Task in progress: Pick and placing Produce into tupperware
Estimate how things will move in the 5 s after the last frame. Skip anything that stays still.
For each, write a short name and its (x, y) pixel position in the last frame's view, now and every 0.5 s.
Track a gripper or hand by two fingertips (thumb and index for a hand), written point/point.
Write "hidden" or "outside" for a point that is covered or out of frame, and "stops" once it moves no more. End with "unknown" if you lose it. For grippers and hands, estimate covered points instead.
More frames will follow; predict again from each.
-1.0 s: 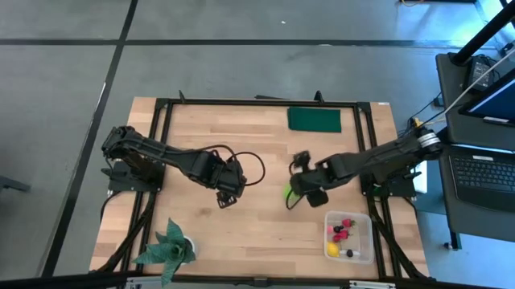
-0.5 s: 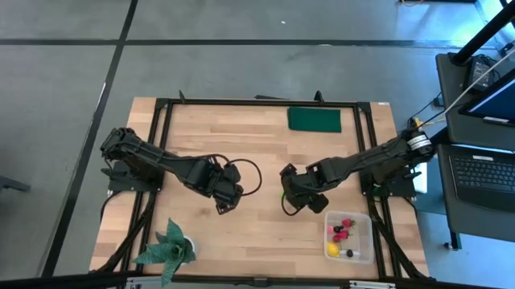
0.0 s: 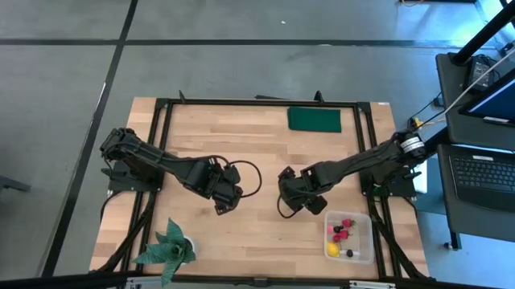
red toy strawberry: (344, 234) (344, 234) (344, 234) (344, 234) (344, 234) hidden hidden (356, 249) stops
robot's left gripper: (222, 177)/(228, 192) (223, 177)/(228, 192) (223, 177)/(228, 192) (223, 177)/(228, 192) (223, 176)/(228, 192) (229, 160)/(235, 175) (252, 141)/(258, 156) (253, 134)/(259, 149) (250, 130)/(256, 145) (226, 101)/(235, 117) (190, 105)/(200, 119)
robot's right gripper: (301, 202)/(287, 187) (298, 196)/(285, 181) (298, 198)/(284, 184) (296, 196)/(286, 187) (300, 195)/(293, 185) (318, 194)/(316, 181) (341, 224)/(345, 210) (342, 234)/(345, 224) (332, 199)/(335, 191) (305, 151)/(307, 143) (331, 130)/(333, 125)

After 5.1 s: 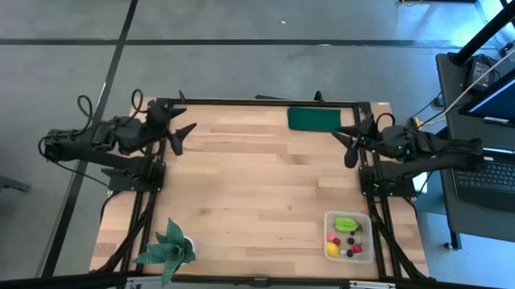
human hand: outside outside outside outside outside outside outside outside (505, 243)/(503, 233) (480, 223)/(472, 215) (473, 215)/(461, 208)
robot's left gripper: (188, 108)/(197, 122) (182, 120)/(190, 132) (185, 127)/(193, 138) (191, 133)/(199, 143) stops
robot's right gripper: (331, 133)/(334, 128) (332, 142)/(335, 138) (330, 145)/(332, 141) stops

